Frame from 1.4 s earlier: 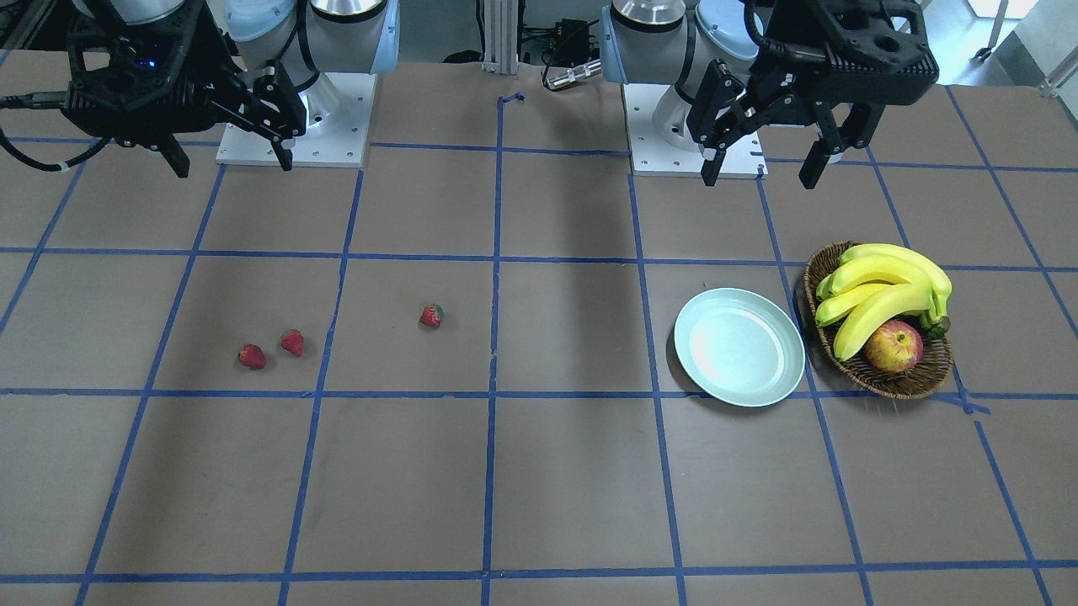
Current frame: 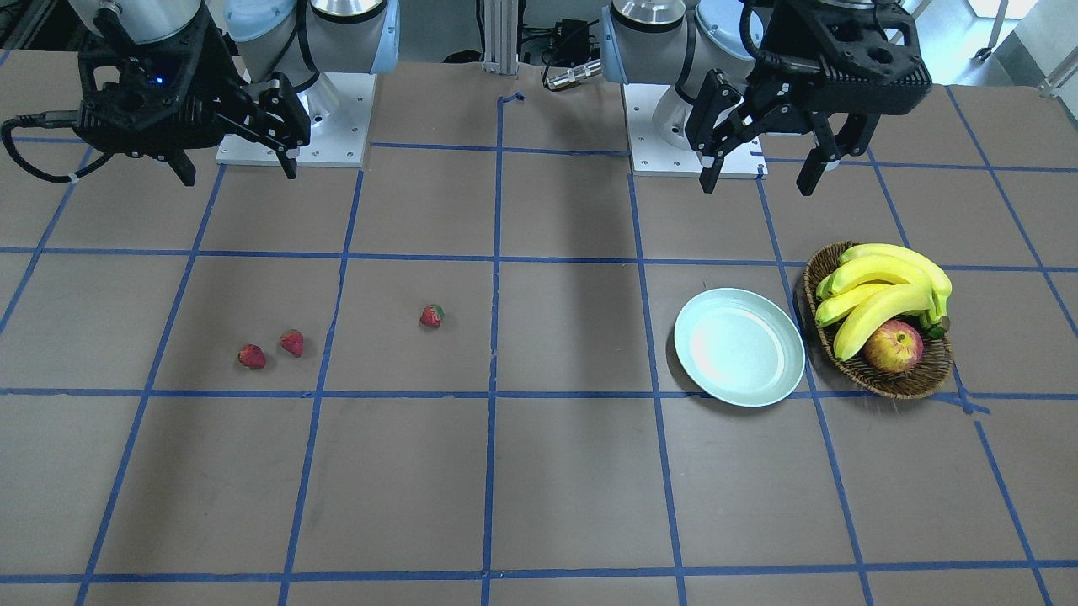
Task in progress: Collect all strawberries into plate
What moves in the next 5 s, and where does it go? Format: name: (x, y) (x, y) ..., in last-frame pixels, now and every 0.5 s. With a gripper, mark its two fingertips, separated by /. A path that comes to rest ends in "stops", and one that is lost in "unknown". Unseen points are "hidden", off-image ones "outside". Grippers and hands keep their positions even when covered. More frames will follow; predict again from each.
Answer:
red strawberry: (431, 315) (431, 315) (431, 315) hidden hidden hidden hidden hidden hidden (579, 343) (579, 343)
robot's left gripper: (796, 189)/(707, 188) (797, 192)/(709, 191) (798, 190)/(709, 189) (795, 190)/(706, 188) (794, 191)/(706, 189) (796, 191)/(708, 190) (796, 191)/(708, 189) (801, 191)/(713, 190) (802, 191)/(713, 190) (795, 203)/(708, 201) (790, 228)/(704, 227)
robot's right gripper: (290, 173)/(198, 179) (300, 182)/(210, 189) (416, 255)/(339, 260) (456, 309)/(395, 310) (456, 313)/(405, 314) (450, 317)/(429, 318) (517, 328)/(496, 328) (573, 338)/(545, 339) (532, 340)/(472, 340) (386, 348)/(327, 343) (335, 349)/(282, 347)

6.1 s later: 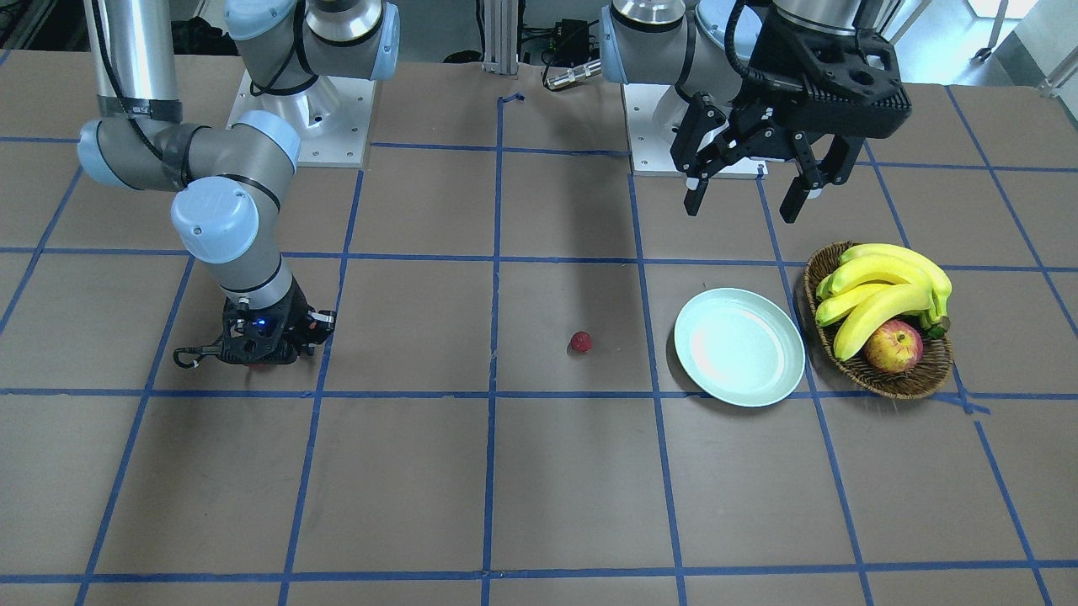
red strawberry: hidden hidden hidden (251, 357) (251, 357) (251, 357) (251, 357) (251, 357) (251, 357) (257, 357) (299, 354)
robot's left gripper: (779, 217)/(692, 211) (780, 218)/(693, 212) (782, 217)/(695, 212) (784, 215)/(696, 209) (785, 215)/(697, 210) (785, 215)/(697, 210) (780, 214)/(695, 209) (755, 244)/(676, 241) (700, 321)/(635, 317) (660, 348)/(599, 348) (620, 353)/(565, 354)
robot's right gripper: (314, 349)/(300, 349) (321, 351)/(315, 351) (352, 354)/(347, 354) (451, 365)/(447, 364) (532, 377)/(527, 376) (547, 375)/(512, 373) (462, 376)/(398, 370) (334, 371)/(269, 374) (267, 362)/(204, 369) (274, 353)/(219, 360) (265, 359)/(241, 361)

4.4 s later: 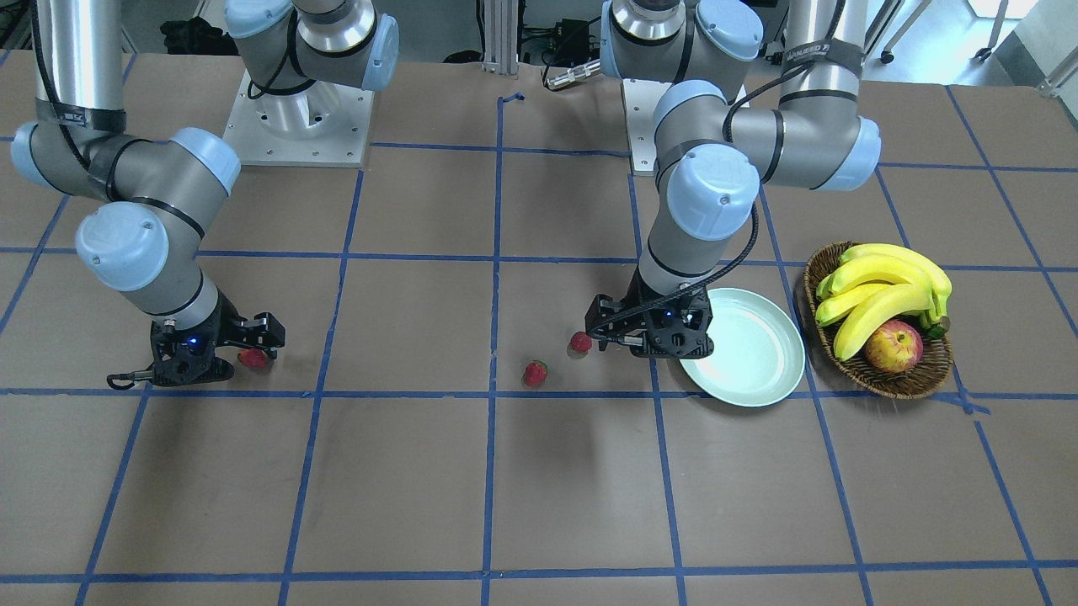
red strawberry: (579, 343) hidden hidden hidden hidden (718, 345) hidden hidden hidden hidden hidden
red strawberry: (251, 357) (293, 355) (335, 352) (379, 349) (440, 344) (500, 339) (516, 342) (524, 346) (532, 350) stops
robot's left gripper: (665, 345)/(604, 344) (624, 353)/(568, 355) (613, 346)/(561, 346) (601, 344)/(568, 344) (616, 344)/(595, 343) (704, 344)/(682, 344) (768, 344)/(747, 343) (777, 358)/(756, 355) (773, 361)/(723, 357) (682, 359)/(625, 362) (595, 341)/(542, 349)
robot's right gripper: (273, 354)/(217, 360) (264, 358)/(238, 361) (303, 362)/(281, 364) (401, 349)/(381, 349) (474, 336)/(455, 335) (516, 335)/(497, 335) (544, 341)/(518, 340) (525, 336)/(464, 335) (413, 306)/(336, 300) (302, 286)/(213, 284) (288, 259)/(197, 257)

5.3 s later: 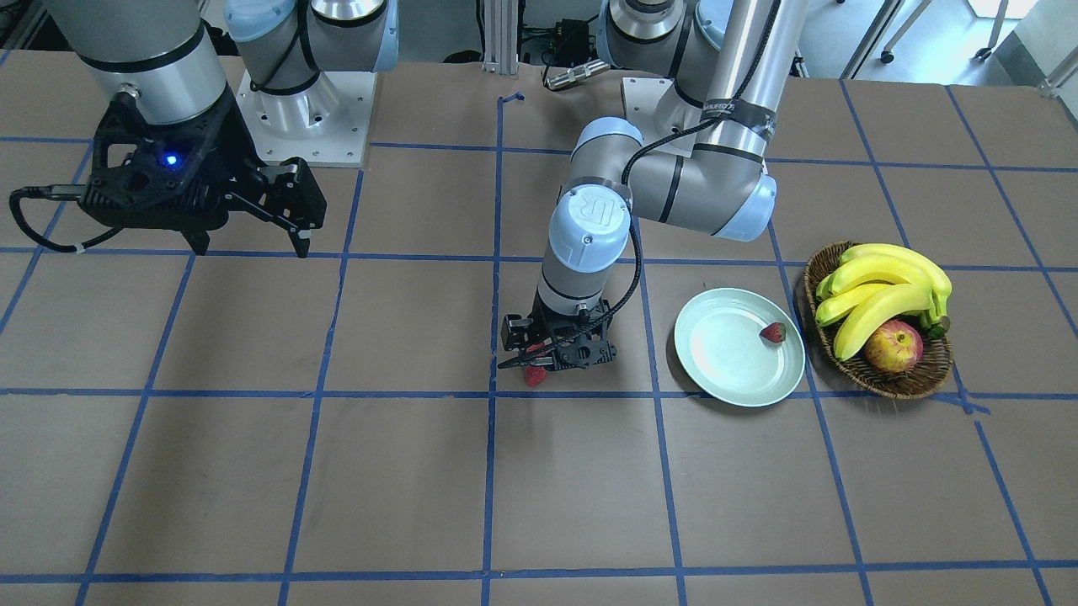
red strawberry: (532, 350) (532, 350) (541, 349) (573, 347) (668, 343) (758, 340) hidden hidden hidden hidden (718, 313)
robot's left gripper: (575, 342)/(523, 352) (560, 348)/(513, 357) (543, 350)/(522, 354) (571, 349)/(552, 352) (680, 345)/(659, 347) (762, 337)/(742, 336) (768, 338)/(725, 336) (703, 348)/(643, 350) (613, 369)/(553, 365) (569, 381)/(515, 375) (541, 379)/(515, 376)

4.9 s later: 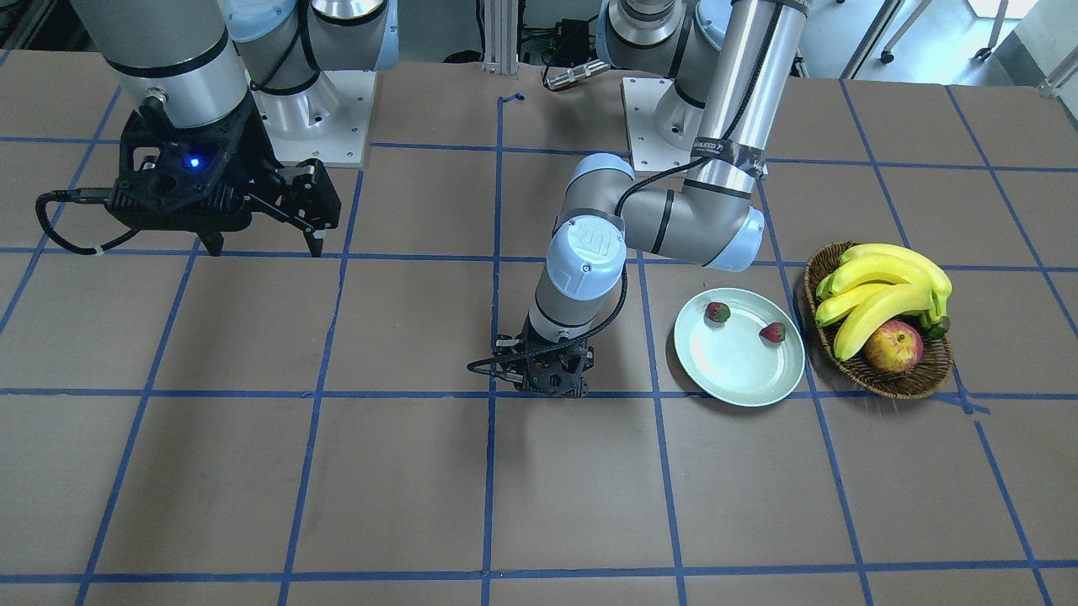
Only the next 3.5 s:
robot's left gripper: (549, 380)/(513, 376) (538, 376)/(518, 374) (610, 371)/(588, 370) (713, 362)/(692, 360) (740, 351)/(719, 349) (770, 348)/(712, 345) (776, 295)/(700, 292) (755, 215)/(666, 208)

